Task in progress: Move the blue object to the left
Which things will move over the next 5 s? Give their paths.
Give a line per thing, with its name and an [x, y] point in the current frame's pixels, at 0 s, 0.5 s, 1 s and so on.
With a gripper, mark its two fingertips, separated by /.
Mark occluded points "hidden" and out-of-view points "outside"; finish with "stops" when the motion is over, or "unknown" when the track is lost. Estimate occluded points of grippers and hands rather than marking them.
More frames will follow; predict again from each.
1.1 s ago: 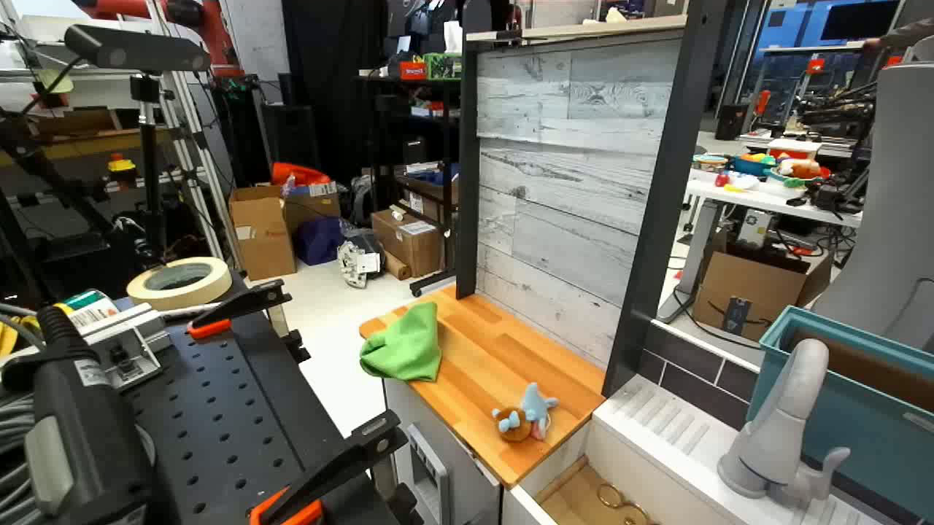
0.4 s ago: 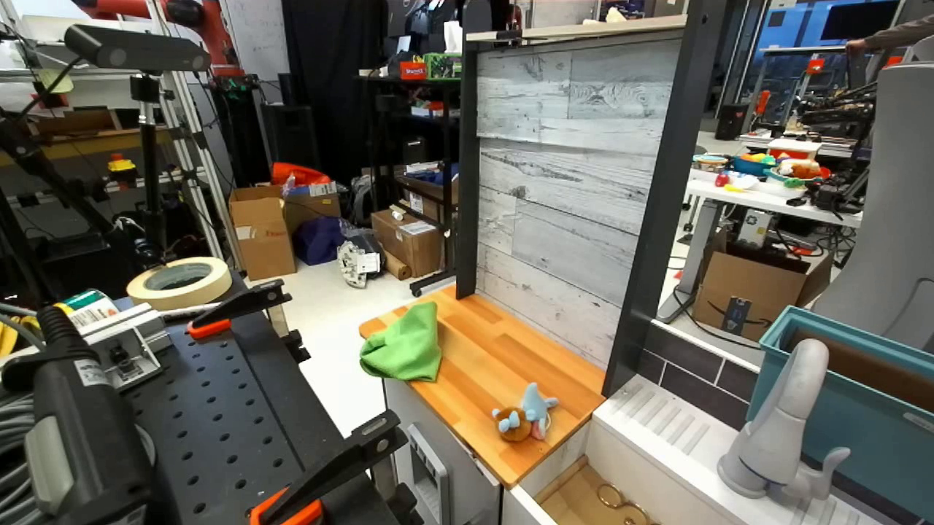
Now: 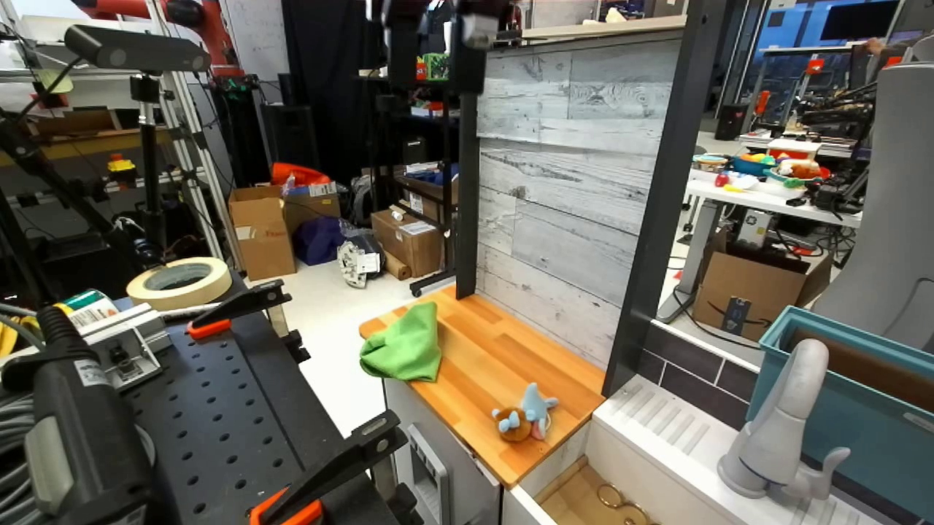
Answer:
blue plush elephant toy: [525, 416] [525, 416] [525, 416] [525, 416] [525, 416] [525, 416] [525, 416] [517, 411] [506, 388] [491, 339] [477, 327]
robot gripper: [400, 83]/[467, 93] [445, 176]/[508, 196] [473, 239]/[531, 267] [493, 284]/[547, 318] [496, 301]/[549, 338] [502, 346]/[551, 386] [514, 379]/[549, 414] [525, 397]/[539, 414] [514, 373]/[526, 387] [497, 328]/[507, 338] [484, 318]/[494, 327]

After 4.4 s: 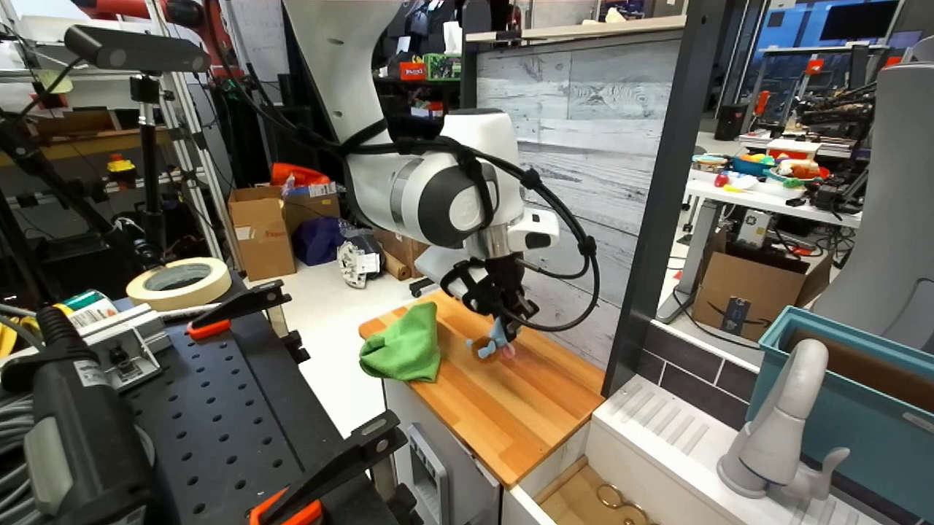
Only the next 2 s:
blue plush elephant toy: [493, 341] [480, 330] [466, 318] [457, 311] [457, 311]
robot gripper: [499, 330]/[509, 340] [487, 320]/[497, 329] [474, 310]/[484, 319] [463, 301]/[479, 310] [457, 296]/[485, 305]

